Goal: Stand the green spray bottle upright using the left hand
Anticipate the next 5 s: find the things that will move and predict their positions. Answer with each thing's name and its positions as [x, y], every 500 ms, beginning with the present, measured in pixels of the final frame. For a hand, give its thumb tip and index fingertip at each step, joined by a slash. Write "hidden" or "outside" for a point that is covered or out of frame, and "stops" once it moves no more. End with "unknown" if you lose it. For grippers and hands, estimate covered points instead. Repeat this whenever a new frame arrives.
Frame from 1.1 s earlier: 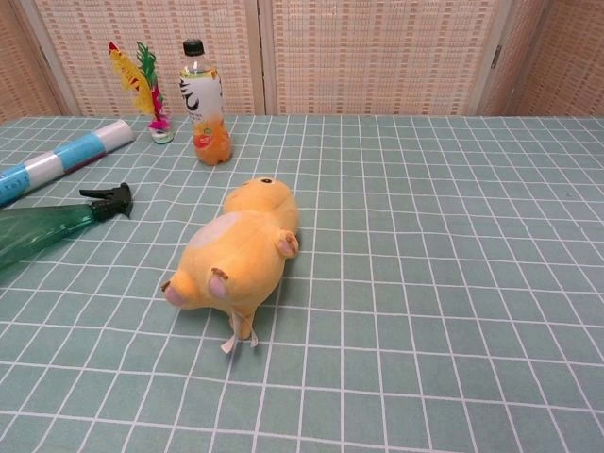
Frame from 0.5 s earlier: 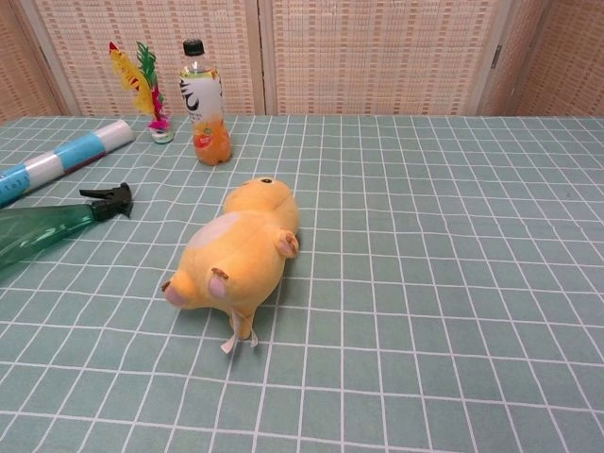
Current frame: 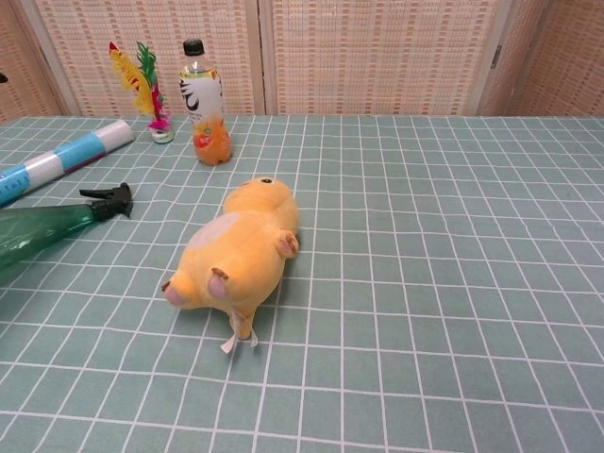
green spray bottle: [42, 228] [42, 228] [42, 228] [42, 228] [42, 228] [42, 228] [42, 228] [41, 226] [42, 193] [42, 152] [41, 119]
left robot hand: [0, 140]/[6, 80] [54, 180]/[69, 123] [83, 196]/[83, 128] [101, 210]/[90, 155] [99, 218]/[80, 174] [92, 231]/[71, 192] [84, 236]/[67, 201] [76, 226]/[66, 197] [73, 179]/[73, 146] [51, 110]/[50, 77] [15, 42]/[3, 13]

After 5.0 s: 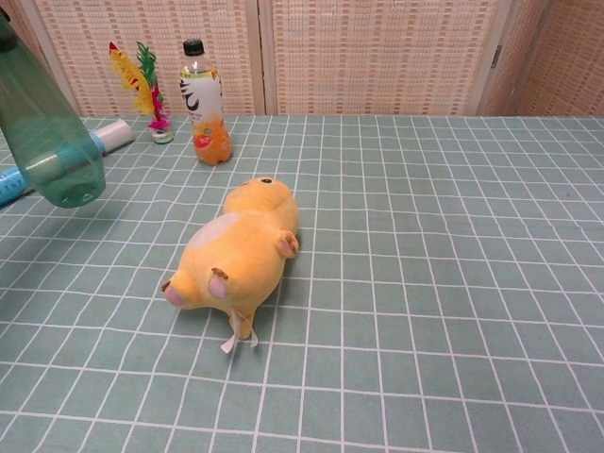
green spray bottle: [41, 119] [37, 142] [42, 147] [46, 150] [48, 152] [47, 155] [44, 160] [40, 160] [38, 154] [42, 150] [42, 150]
left robot hand: [15, 42]/[3, 13] [14, 76]/[7, 46] [27, 89]/[20, 52] [35, 95]/[28, 57] [39, 99]/[34, 60] [42, 109]/[38, 70] [44, 121]/[36, 81] [42, 135]/[30, 91] [39, 168]/[27, 121] [25, 173]/[8, 107] outside

